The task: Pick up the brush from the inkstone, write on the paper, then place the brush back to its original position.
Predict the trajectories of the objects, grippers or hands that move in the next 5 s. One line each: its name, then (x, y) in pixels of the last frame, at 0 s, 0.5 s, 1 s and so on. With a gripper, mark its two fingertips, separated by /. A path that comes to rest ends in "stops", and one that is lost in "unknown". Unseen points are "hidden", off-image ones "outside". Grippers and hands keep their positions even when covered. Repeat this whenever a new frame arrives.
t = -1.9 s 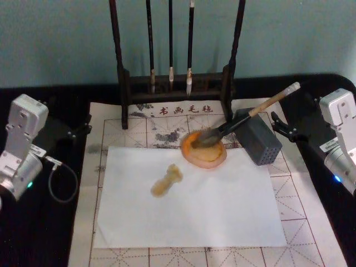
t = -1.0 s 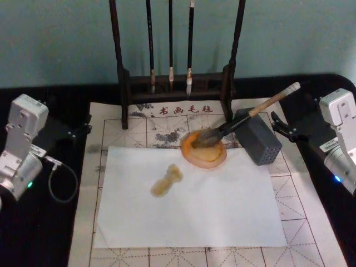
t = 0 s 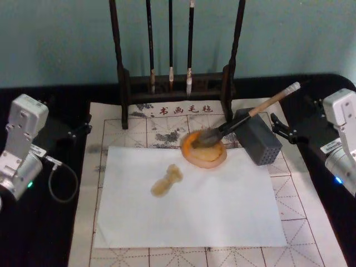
robot's right gripper: (274, 115)/(306, 98) (271, 113)/(302, 103) (274, 105)/(300, 109) (278, 96)/(300, 108) (272, 92)/(292, 107) (264, 88)/(283, 104) (265, 88)/(282, 105) (266, 88)/(284, 106) (268, 90)/(281, 104) (272, 94)/(278, 100) (273, 96)/(277, 99)

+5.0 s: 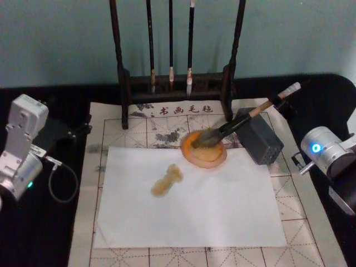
large calligraphy brush with wooden handle: (244, 118) (245, 117) (247, 103) (242, 91) (234, 87) (228, 88) (228, 88) (228, 88) (228, 88) (228, 89) (225, 98)
robot's right gripper: (273, 96)/(277, 99) (274, 93)/(277, 96) (272, 76)/(276, 80) (259, 59)/(265, 60) (242, 57)/(249, 56) (234, 58)/(240, 56) (233, 59)/(240, 56) (233, 59)/(240, 56) (234, 59)/(240, 56) (234, 59)/(240, 56) (232, 68)/(239, 64)

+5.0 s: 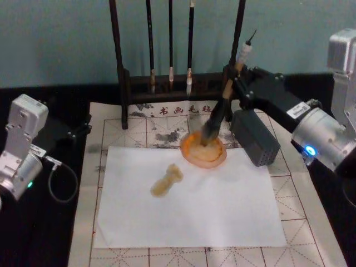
large calligraphy brush with wooden handle: (225, 98) (213, 125) (203, 136) (204, 140) (215, 140) (226, 135) (228, 119) (238, 101) (247, 98) (250, 101) (246, 103)
robot's right gripper: (232, 68)/(239, 64) (220, 97)/(227, 93) (206, 110)/(212, 106) (207, 115)/(213, 110) (218, 115)/(225, 110) (230, 114)/(237, 109) (235, 91)/(242, 87) (255, 69)/(260, 69) (269, 67)/(274, 69) (273, 72)/(278, 75) (269, 76)/(273, 80)

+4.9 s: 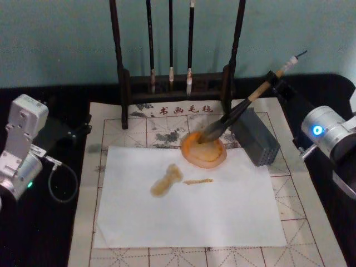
large calligraphy brush with wooden handle: (247, 102) (242, 108) (240, 113) (239, 115) (240, 116) (240, 117) (241, 118) stops
robot's right gripper: (271, 74)/(275, 78) (265, 81)/(270, 85) (266, 86)/(270, 90) (266, 91)/(270, 95) (267, 92)/(270, 96) (266, 92)/(270, 96) (262, 87)/(273, 99) (259, 84)/(277, 103) (261, 87)/(279, 106) (271, 102)/(291, 120) (272, 113)/(301, 118)

